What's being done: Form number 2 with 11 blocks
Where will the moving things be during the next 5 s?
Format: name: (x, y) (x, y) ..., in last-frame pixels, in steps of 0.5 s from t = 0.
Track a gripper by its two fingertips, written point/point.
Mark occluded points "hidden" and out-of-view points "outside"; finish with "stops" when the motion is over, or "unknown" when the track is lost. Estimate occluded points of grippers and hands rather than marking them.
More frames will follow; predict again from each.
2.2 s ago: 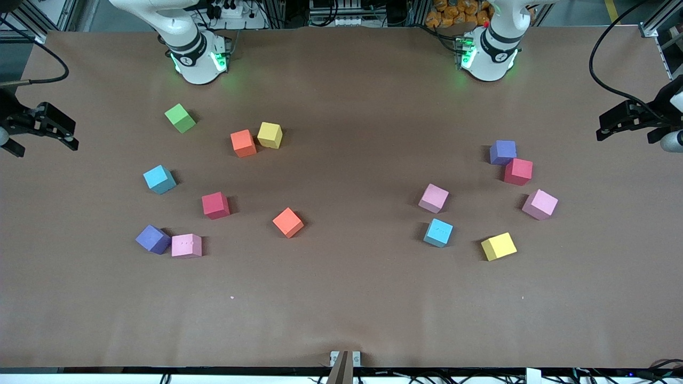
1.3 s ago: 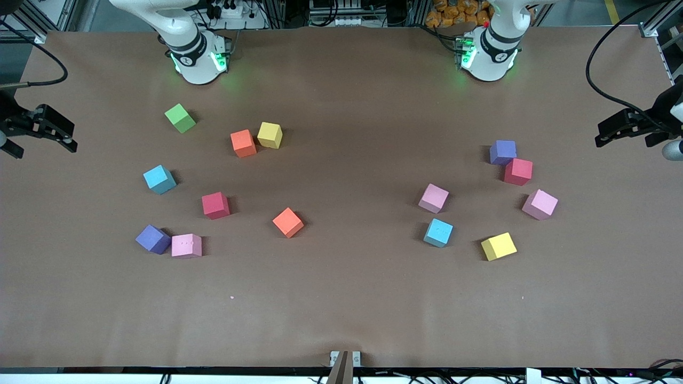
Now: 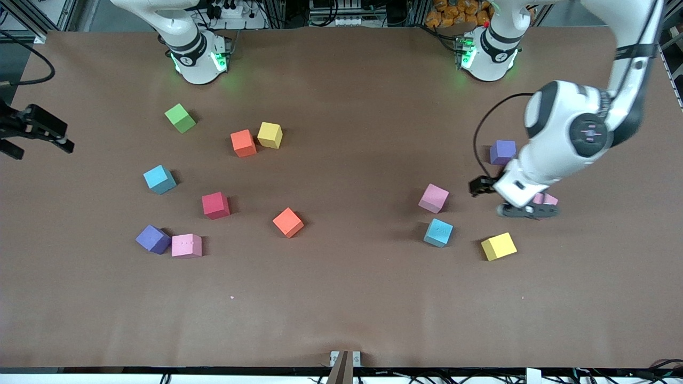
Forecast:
pink block: (433, 198) hidden hidden hidden hidden (430, 199) hidden (375, 145) (367, 134) (358, 120) (352, 111)
robot's left gripper: (475, 195)/(508, 195) (428, 184)/(458, 190) (418, 194)/(446, 200) (418, 193)/(446, 199) (422, 189)/(446, 195) (424, 193)/(442, 195) (413, 187)/(431, 187) (375, 150)/(393, 147) (347, 112)/(363, 107) (342, 103)/(357, 100) (345, 105)/(360, 102)
robot's right gripper: (26, 156)/(72, 150) (43, 142)/(87, 140) (55, 142)/(101, 141) (88, 156)/(132, 152) (138, 174)/(175, 168) (161, 180)/(195, 173) (176, 181)/(208, 173) (186, 196)/(216, 186) (195, 208)/(224, 196) (192, 214)/(219, 204) (194, 215)/(221, 205)

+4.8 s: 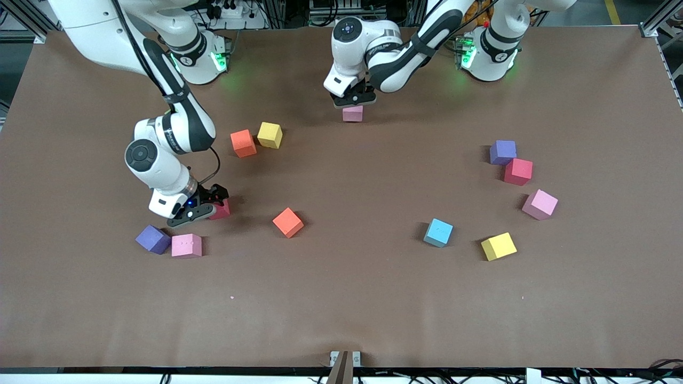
red block: (216, 205) (216, 205) (216, 205) (216, 205) (216, 205) (217, 205) (217, 205) (219, 205) (252, 188) (296, 152) (323, 129)
robot's left gripper: (344, 104)/(360, 102) (344, 105)/(360, 103) (342, 107)/(358, 105) (334, 109)/(359, 104) (340, 134)/(366, 123) (389, 190)/(409, 169) (431, 213)/(443, 188) (436, 237)/(446, 211) stops
robot's right gripper: (194, 215)/(221, 204) (191, 215)/(218, 204) (194, 215)/(221, 205) (197, 215)/(224, 205) (194, 214)/(221, 204) (198, 210)/(225, 202) (203, 208)/(226, 201) (209, 207)/(225, 202) (241, 193)/(254, 183) (296, 153)/(304, 139) (320, 134)/(322, 120)

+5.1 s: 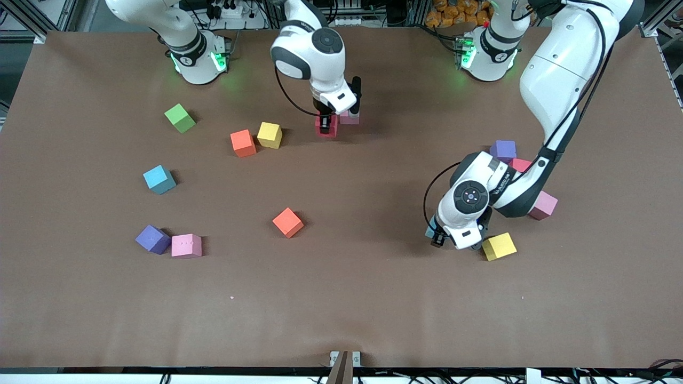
red block: (327, 126) (327, 126) (327, 118) (327, 115) (326, 116) (325, 116) (324, 116) (322, 117) (324, 113) stops
light blue block: (439, 231) (446, 231) (449, 231) (454, 232) (467, 235) (498, 234) (516, 232) (515, 231) (512, 229) (500, 224) (483, 218)
robot's left gripper: (436, 239)/(444, 216) (444, 242)/(449, 225) (449, 241)/(454, 224) (453, 242)/(456, 225) (468, 247)/(468, 228) (503, 246)/(499, 227) (526, 243)/(520, 224) (521, 241)/(515, 222) (518, 240)/(513, 221) (504, 233)/(500, 214) (486, 227)/(483, 209)

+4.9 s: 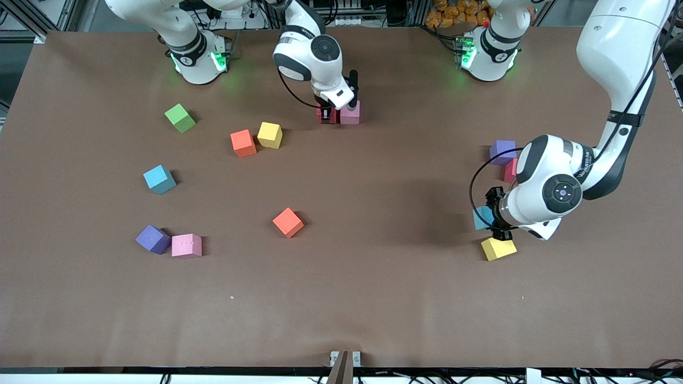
light blue block: (485, 218) (477, 218) (477, 218) (477, 218) (476, 218) (476, 218) (470, 213) (455, 191) (413, 161) (399, 145) (386, 129)
robot's left gripper: (489, 227)/(485, 209) (482, 227)/(478, 209) (482, 227)/(478, 209) (482, 227)/(478, 209) (481, 228)/(477, 210) (481, 228)/(477, 210) (474, 222)/(471, 205) (459, 202)/(457, 185) (417, 171)/(416, 155) (389, 150)/(387, 135) (383, 137)/(383, 123)
robot's right gripper: (326, 120)/(326, 106) (328, 120)/(329, 106) (330, 121)/(330, 107) (330, 121)/(331, 107) (330, 122)/(331, 105) (330, 124)/(331, 101) (329, 124)/(330, 101) (316, 120)/(319, 95) (259, 143)/(270, 115) (171, 184)/(196, 157) (119, 201)/(150, 179)

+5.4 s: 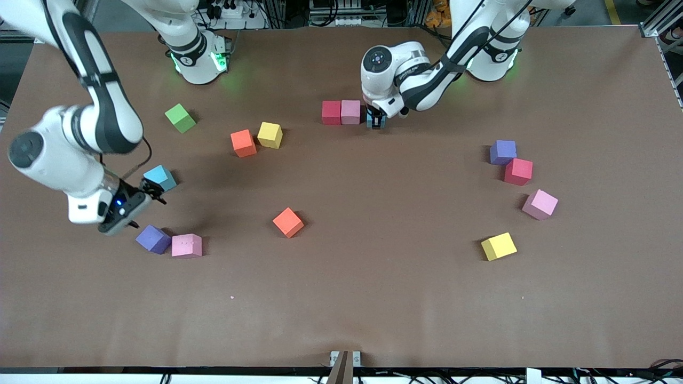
purple block: (154, 239) (154, 239) (154, 239) (154, 239) (154, 241) (154, 242) (158, 241) (166, 230) (174, 220) (171, 215) (180, 212)
robot's left gripper: (376, 125)/(377, 111) (374, 122)/(375, 108) (372, 122)/(373, 108) (370, 122)/(371, 108) (369, 122)/(370, 108) (368, 122)/(368, 108) (368, 122)/(368, 108) (367, 123)/(367, 109) (366, 123)/(367, 109) (366, 126)/(367, 102) (366, 121)/(368, 97)
robot's right gripper: (137, 225)/(162, 203) (144, 250)/(166, 227) (142, 257)/(162, 233) (139, 255)/(158, 231) (142, 253)/(161, 230) (148, 249)/(160, 235) (151, 248)/(162, 234) (150, 246)/(162, 230) (164, 227)/(177, 211) (161, 223)/(174, 207) (168, 221)/(181, 204)

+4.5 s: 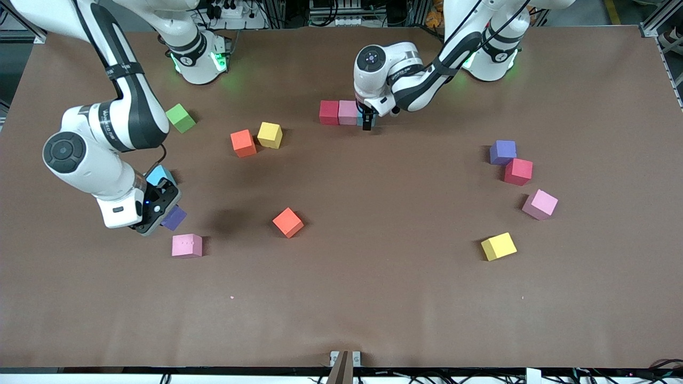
purple block: (171, 215) (180, 212) (195, 206) (226, 194) (269, 175) (313, 155) (352, 139) (363, 135) stops
robot's left gripper: (366, 126)/(367, 102) (366, 120)/(368, 97) (371, 130)/(372, 105) (394, 162)/(390, 135) (431, 204)/(431, 175) (454, 229)/(463, 202) (493, 244)/(512, 223) (494, 256)/(517, 240) (495, 258)/(518, 244) (491, 258)/(513, 244) (492, 257)/(508, 247)
robot's right gripper: (161, 223)/(174, 207) (168, 221)/(181, 204) (186, 211)/(199, 195) (206, 203)/(220, 188) (259, 177)/(275, 166) (314, 154)/(331, 148) (349, 138)/(366, 136) (356, 131)/(373, 131) (356, 137)/(373, 137) stops

